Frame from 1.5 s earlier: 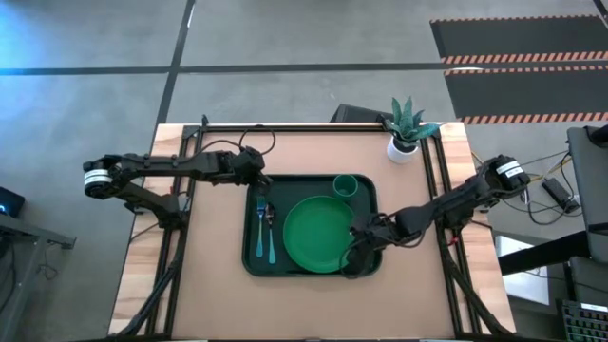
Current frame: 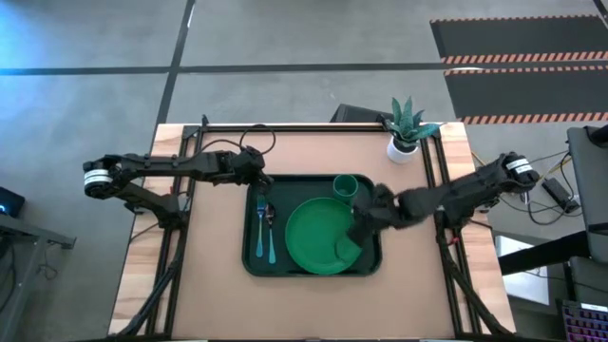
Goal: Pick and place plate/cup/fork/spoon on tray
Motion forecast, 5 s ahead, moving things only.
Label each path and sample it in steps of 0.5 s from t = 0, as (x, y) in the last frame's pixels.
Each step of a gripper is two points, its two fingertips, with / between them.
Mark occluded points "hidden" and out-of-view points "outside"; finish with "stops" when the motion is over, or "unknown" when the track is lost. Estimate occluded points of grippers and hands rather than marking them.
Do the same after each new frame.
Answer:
green cup: (345, 188) (344, 187) (343, 187) (342, 186) (343, 187) (349, 190) (355, 188) stops
robot's right gripper: (352, 217)/(352, 217) (346, 185)/(349, 182) (349, 192)/(352, 187) (351, 183)/(354, 178) (348, 178)/(352, 173) (350, 184)/(351, 183) (356, 178)/(356, 178) (361, 182)/(361, 182) (361, 184)/(361, 184) (358, 183)/(359, 183) (351, 177)/(353, 174)

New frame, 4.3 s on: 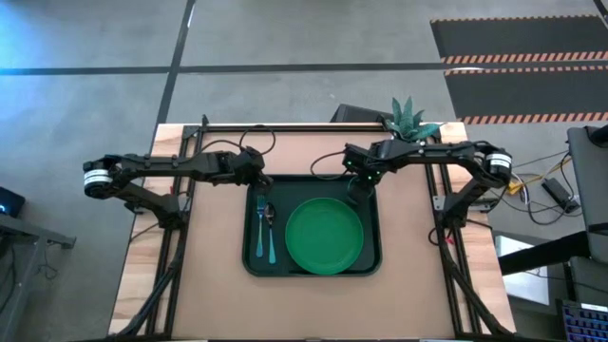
robot's left gripper: (262, 173)/(262, 173) (262, 173)/(262, 173) (262, 173)/(262, 173) (252, 191)/(252, 191) (265, 212)/(265, 212) (270, 218)/(270, 218) (274, 210)/(274, 210) (277, 210)/(277, 210) (275, 201)/(275, 201) (243, 165)/(243, 165) (239, 169)/(239, 169)
robot's right gripper: (359, 184)/(359, 183) (356, 181)/(357, 181) (348, 175)/(351, 170) (330, 164)/(332, 160) (327, 161)/(327, 161) (327, 162)/(327, 162) (327, 162)/(327, 162) (327, 162)/(327, 162) (324, 159)/(324, 159) (323, 147)/(323, 147) (342, 158)/(341, 158)

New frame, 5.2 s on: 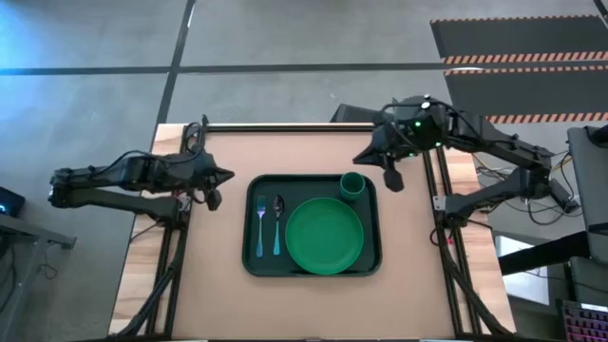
robot's left gripper: (234, 173)/(234, 173) (222, 174)/(222, 174) (224, 183)/(224, 183) (228, 189)/(228, 189) (241, 199)/(241, 199) (244, 206)/(244, 206) (244, 204)/(244, 204) (246, 206)/(246, 206) (246, 204)/(246, 204) (243, 212)/(243, 212) (242, 214)/(242, 214)
robot's right gripper: (354, 161)/(354, 161) (379, 167)/(378, 167) (388, 184)/(388, 184) (392, 193)/(392, 193) (397, 197)/(397, 197) (387, 205)/(387, 205) (385, 182)/(385, 182) (381, 191)/(381, 191) (382, 202)/(382, 201) (390, 201)/(390, 201) (387, 205)/(387, 205)

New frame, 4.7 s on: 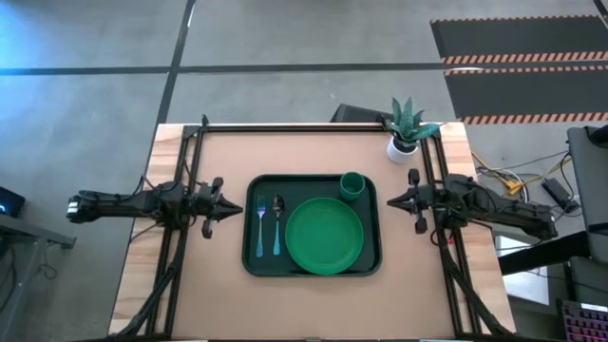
robot's right gripper: (388, 204)/(388, 204) (387, 205)/(387, 205) (386, 196)/(386, 196) (389, 214)/(389, 214) stops

